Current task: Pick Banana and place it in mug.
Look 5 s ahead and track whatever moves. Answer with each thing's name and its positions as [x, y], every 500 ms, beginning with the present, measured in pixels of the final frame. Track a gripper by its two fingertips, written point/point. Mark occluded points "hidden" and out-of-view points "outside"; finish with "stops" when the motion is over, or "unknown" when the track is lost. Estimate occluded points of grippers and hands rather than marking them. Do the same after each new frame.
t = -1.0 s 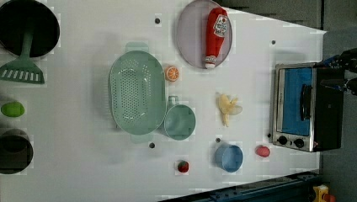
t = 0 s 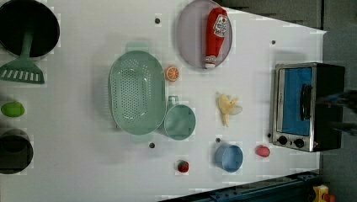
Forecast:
peeled yellow toy banana: [228, 108] [228, 108] [228, 108] [227, 109] [224, 108] [230, 107] [256, 110] [268, 115] [244, 128] [220, 140] [177, 137]
black robot gripper: [316, 101]/[318, 123] [285, 101]/[292, 118] [254, 101]/[266, 112] [228, 106]/[237, 111] [223, 105]/[226, 108] [232, 103]/[234, 106] [260, 107]/[262, 109] [273, 113]/[276, 116] [248, 125]/[251, 128] [222, 137]/[225, 140] [179, 135]/[182, 138]

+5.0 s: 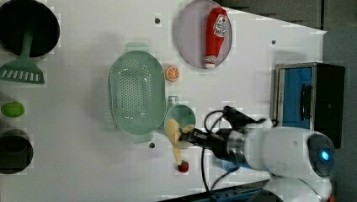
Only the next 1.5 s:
peeled yellow toy banana: [177, 138] [177, 124] [177, 122] [177, 121]
black robot gripper: [179, 136]/[182, 138] [183, 127]/[187, 130] [194, 116]/[210, 128] [237, 105]/[256, 125]

